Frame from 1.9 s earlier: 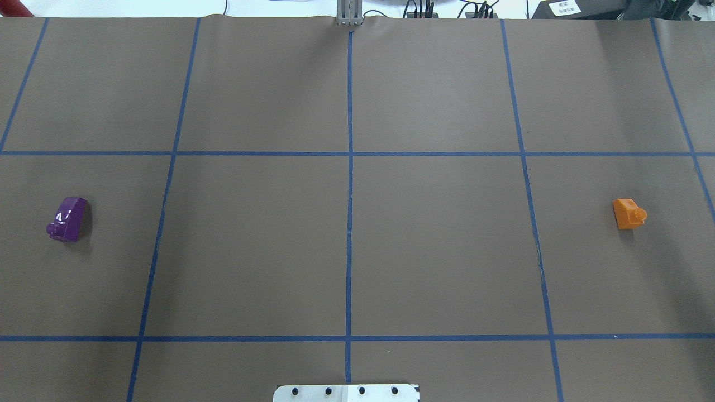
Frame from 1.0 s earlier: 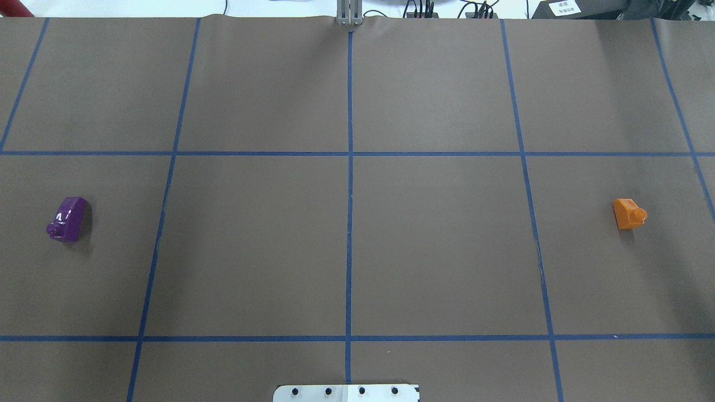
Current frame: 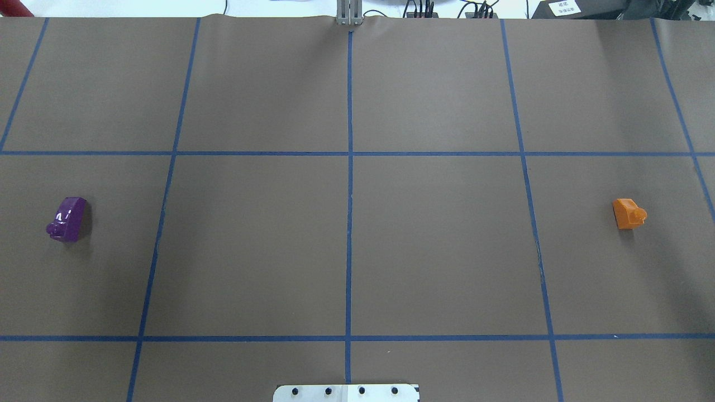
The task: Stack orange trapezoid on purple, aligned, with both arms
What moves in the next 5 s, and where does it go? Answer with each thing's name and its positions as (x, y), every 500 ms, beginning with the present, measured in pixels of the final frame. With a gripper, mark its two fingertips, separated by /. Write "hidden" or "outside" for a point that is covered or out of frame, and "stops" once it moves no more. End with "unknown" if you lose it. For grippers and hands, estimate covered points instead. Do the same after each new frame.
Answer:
purple trapezoid block: (67, 220) (67, 220) (68, 220) (70, 220) (79, 221) (165, 203) (270, 194) (317, 198) (346, 214) (348, 219) (349, 221)
robot's left gripper: outside (31, 205)/(73, 208) (50, 218)/(90, 222) (69, 223)/(85, 225) (89, 222)/(103, 224) (152, 193)/(167, 195) (263, 195)/(280, 196) (332, 203)/(348, 203) (342, 216)/(357, 216) (343, 221)/(359, 222) (345, 225)/(360, 225)

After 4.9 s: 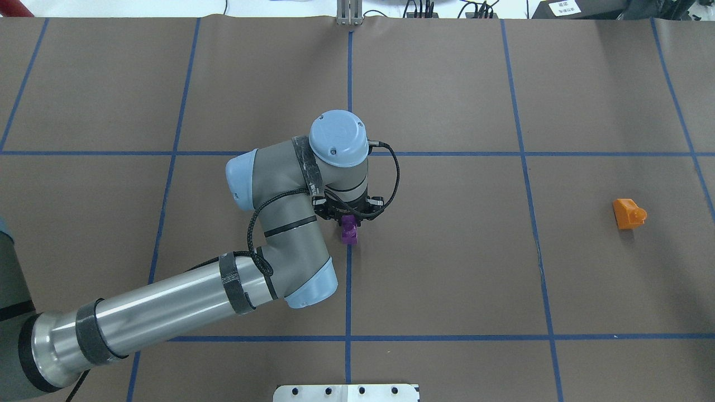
orange trapezoid block: (629, 214) (629, 214) (629, 214) (629, 214) (629, 214) (629, 214) (629, 214) (629, 214) (627, 214) (625, 214) (608, 201)
robot's left gripper: (344, 225)/(360, 225) (345, 227)/(360, 227) (339, 228)/(366, 228) (320, 213)/(364, 212) (215, 206)/(263, 217) (89, 170)/(130, 192) (55, 164)/(93, 189) (54, 164)/(92, 189) (55, 165)/(93, 189) (55, 166)/(93, 189) outside/(35, 171)
robot's right gripper: outside outside outside outside (696, 199)/outside (663, 211)/(706, 211) (641, 219)/(681, 216) (619, 214)/(658, 210) (614, 214)/(644, 211) (619, 218)/(633, 217) (603, 206)/(619, 205)

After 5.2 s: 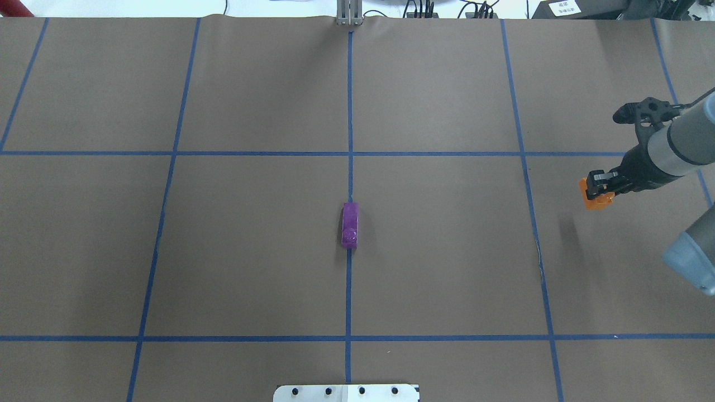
orange trapezoid block: (597, 193) (519, 192) (440, 208) (404, 214) (379, 218) (354, 221) (349, 223) (351, 224) (352, 226) stops
robot's right gripper: (589, 197)/(604, 196) (511, 190)/(527, 191) (421, 209)/(438, 210) (357, 221)/(374, 223) (337, 222)/(353, 225) (340, 222)/(357, 224) (341, 224)/(357, 227) (342, 224)/(359, 226) (344, 227)/(360, 229) (343, 232)/(359, 234) (343, 234)/(359, 235)

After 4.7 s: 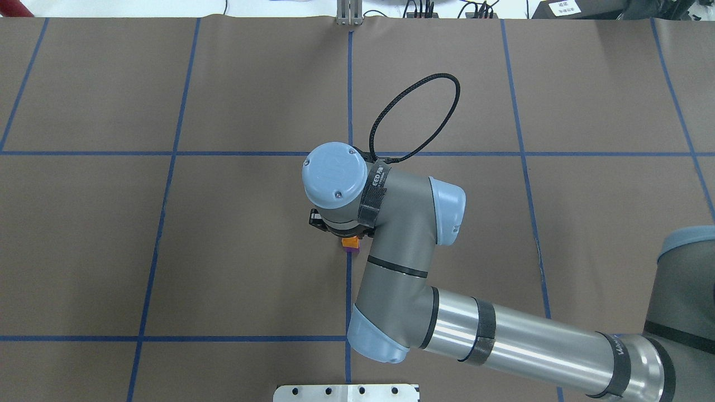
robot's right gripper: (343, 233)/(359, 235) (336, 231)/(364, 234) (328, 211)/(373, 216) (370, 168)/(417, 176) (481, 140)/(527, 141) (610, 133)/(656, 126) outside outside outside outside outside

